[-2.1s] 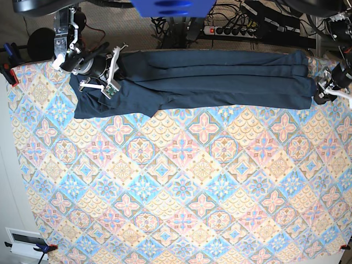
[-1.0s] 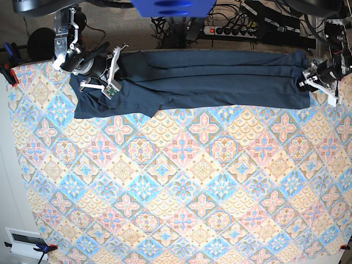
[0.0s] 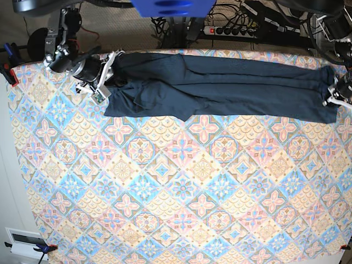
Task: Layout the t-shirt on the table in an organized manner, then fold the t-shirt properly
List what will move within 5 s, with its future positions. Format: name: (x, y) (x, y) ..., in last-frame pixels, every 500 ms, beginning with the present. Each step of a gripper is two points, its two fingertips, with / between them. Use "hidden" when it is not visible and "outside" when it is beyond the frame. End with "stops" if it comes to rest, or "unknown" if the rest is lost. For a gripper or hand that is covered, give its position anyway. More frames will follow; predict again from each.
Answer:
dark navy t-shirt: (213, 88) (206, 88) (198, 87) (192, 87) (191, 87) (194, 88) stops
robot's left gripper: (328, 105)/(327, 106) (305, 107)/(304, 107) (275, 101)/(273, 101) (252, 101)/(250, 101) (245, 106)/(243, 106) (250, 109)/(244, 110) (255, 102)/(247, 102) (213, 81)/(205, 77) (228, 80)/(222, 77) (231, 87)/(225, 84) (232, 85)/(221, 78)
robot's right gripper: (125, 79)/(123, 80) (122, 84)/(121, 85) (110, 94)/(109, 95) stops

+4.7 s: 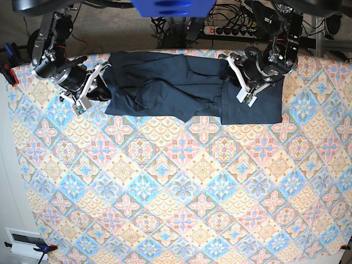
robot's left gripper: (230, 85)/(220, 79) (230, 88)/(218, 80) (231, 87)/(220, 79) (230, 84)/(219, 76) (228, 83)/(223, 79) (227, 83)/(223, 80) (227, 82)/(223, 80) (226, 83)/(222, 80) (227, 83)/(218, 78) (233, 87)/(227, 83) (228, 85)/(227, 85)
robot's right gripper: (109, 94)/(107, 95) (109, 94)/(107, 95) (109, 94)/(108, 95) (109, 94)/(108, 95) (109, 94)/(108, 95) (127, 86)/(126, 87) (132, 69)/(132, 70) (133, 79)/(132, 79) stops

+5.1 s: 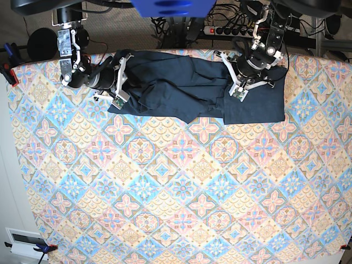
robot's left gripper: (228, 85)/(228, 84) (231, 72)/(231, 71) (232, 79)/(231, 78) (265, 100)/(258, 99) (276, 97)/(270, 97) stops
robot's right gripper: (133, 79)/(132, 80) (133, 79)/(132, 80) (131, 80)/(130, 81) (125, 82)/(124, 83) (99, 90)/(97, 91) (115, 89)/(105, 96) (107, 94)/(97, 98) (115, 91)/(105, 94) (122, 95)/(112, 97) (123, 91)/(113, 93) (123, 88)/(114, 90)

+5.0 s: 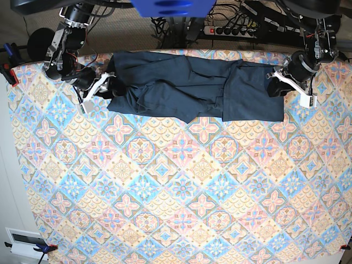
dark navy t-shirt: (196, 87) (196, 87) (197, 87) (181, 96) (171, 103) (172, 104) (172, 104) (171, 104) (171, 103) (152, 113) (166, 114)
robot's left gripper: (275, 97)/(269, 97) (275, 100)/(269, 100) (276, 103)/(270, 103) (276, 103)/(270, 104) (277, 108)/(271, 108) stops
robot's right gripper: (123, 88)/(114, 90) (134, 87)/(124, 89) (131, 84)/(130, 84) (108, 113)/(108, 113) (99, 120)/(99, 120) (103, 122)/(92, 123) (94, 118)/(82, 120) (114, 114)/(103, 116) (110, 112)/(108, 113) (84, 129)/(83, 129) (108, 121)/(106, 121)

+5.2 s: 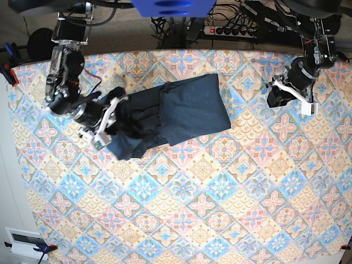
dark navy t-shirt: (171, 114) (177, 114) (182, 114) (185, 113) (186, 113) (185, 111) (183, 109) (181, 107) stops
robot's left gripper: (274, 107)/(269, 107) (273, 105)/(267, 106) (273, 105)/(267, 106) (273, 105)/(267, 106) (273, 107)/(267, 107) (260, 103)/(254, 103) (219, 93)/(219, 93) (210, 86)/(209, 86) (207, 87)/(206, 87) (203, 80)/(202, 79) (211, 107)/(210, 107)
robot's right gripper: (126, 128)/(125, 129) (171, 120)/(169, 121) (195, 107)/(194, 108) (200, 114)/(199, 116) (217, 110)/(213, 117) (191, 123)/(187, 126) (183, 143)/(183, 143) (182, 133)/(182, 133) (172, 143)/(172, 143) (162, 144)/(162, 144) (137, 128)/(137, 128)

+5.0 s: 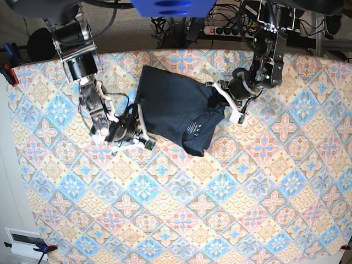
dark navy t-shirt: (179, 107) (176, 113) (173, 119) (175, 120) (175, 120) (168, 123) (138, 135) (118, 145) stops
robot's left gripper: (211, 107)/(210, 107) (205, 138)/(205, 137) (211, 156)/(210, 156) (259, 122)/(259, 122) (258, 118)/(257, 118) (258, 117)/(257, 117) (258, 118)/(258, 118) (258, 118)/(258, 118) (258, 117)/(258, 118) (258, 118)/(257, 118) (259, 110)/(259, 110)
robot's right gripper: (137, 128)/(137, 128) (133, 102)/(133, 102) (141, 108)/(141, 108) (185, 106)/(185, 107) (188, 100)/(188, 100) (184, 106)/(184, 106) (138, 128)/(138, 128) (120, 142)/(120, 142) (131, 135)/(131, 135) (138, 134)/(138, 134) (103, 117)/(103, 117)

